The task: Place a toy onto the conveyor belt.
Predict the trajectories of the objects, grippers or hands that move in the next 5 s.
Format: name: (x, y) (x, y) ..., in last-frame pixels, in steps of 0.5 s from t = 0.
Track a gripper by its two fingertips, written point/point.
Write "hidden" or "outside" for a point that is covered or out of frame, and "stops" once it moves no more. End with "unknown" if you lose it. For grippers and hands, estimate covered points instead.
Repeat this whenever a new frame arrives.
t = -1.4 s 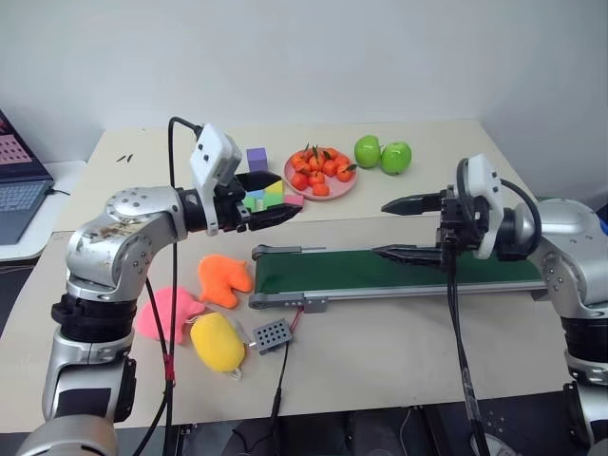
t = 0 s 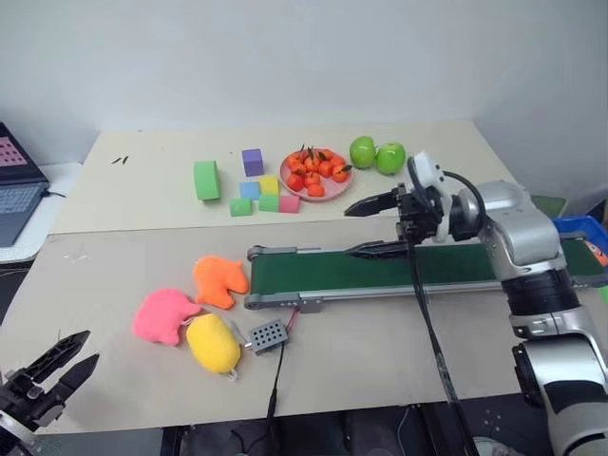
pink plush toy: (166, 314) (166, 314) (160, 312) (136, 213) (169, 174) (225, 218) (280, 262) (284, 254) (320, 252) (371, 251) (426, 247)
left gripper: (90, 332)/(99, 354) (132, 317)/(135, 346) (148, 309)/(147, 326) (123, 204)/(124, 217) (164, 165)/(163, 177) (225, 215)/(222, 226) (286, 265)/(282, 275) (282, 260)/(279, 282) (281, 221)/(295, 256) (275, 175)/(299, 210) (268, 172)/(291, 208)
right gripper: (344, 213)/(345, 252) (355, 210)/(355, 250) (365, 205)/(362, 248) (365, 204)/(362, 246) (367, 204)/(363, 246) (371, 205)/(365, 247) (376, 205)/(368, 247) (385, 206)/(376, 247) (387, 205)/(378, 246) (392, 203)/(382, 245) (401, 199)/(393, 241)

